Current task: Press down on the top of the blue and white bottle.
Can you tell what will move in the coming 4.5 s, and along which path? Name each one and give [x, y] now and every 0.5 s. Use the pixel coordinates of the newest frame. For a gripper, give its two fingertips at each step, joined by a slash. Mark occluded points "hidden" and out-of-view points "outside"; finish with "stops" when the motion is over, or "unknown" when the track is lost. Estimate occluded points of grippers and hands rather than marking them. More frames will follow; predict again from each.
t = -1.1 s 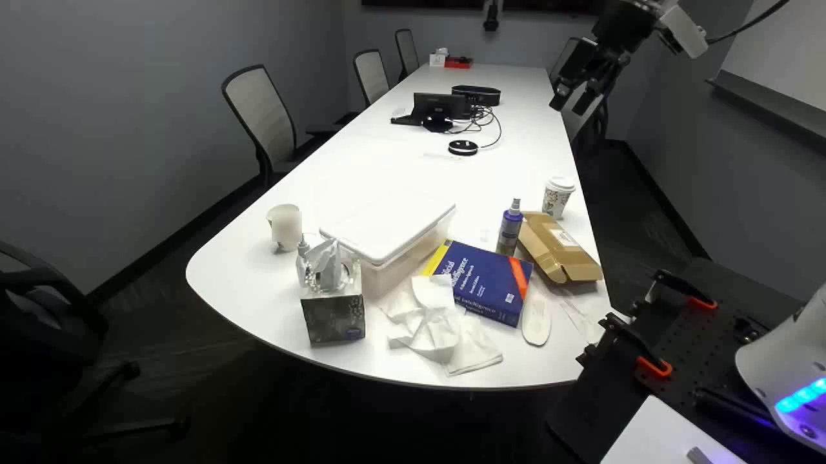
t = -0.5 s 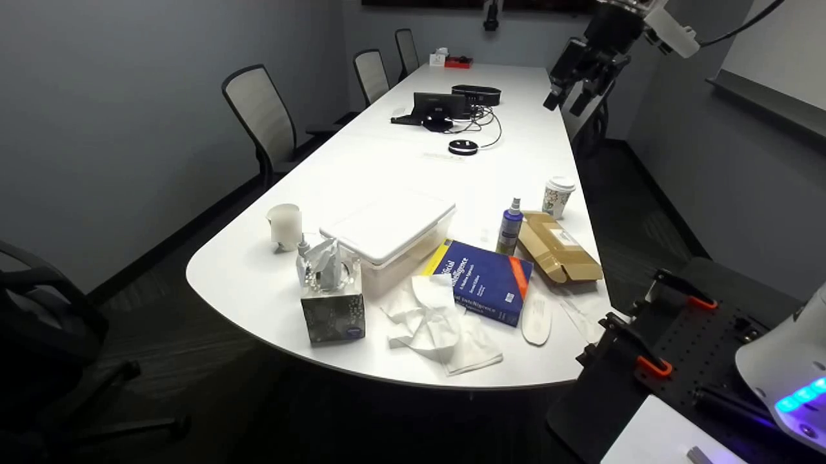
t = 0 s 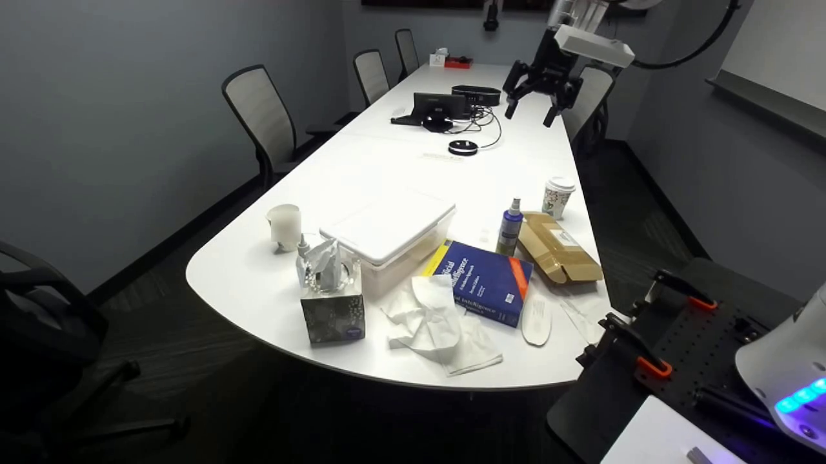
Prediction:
gripper: [544, 124]/[509, 117] [529, 149]/[503, 143] [521, 163]/[518, 162] [522, 179]/[522, 179] [520, 189]/[520, 188] [517, 194]/[517, 194] stops

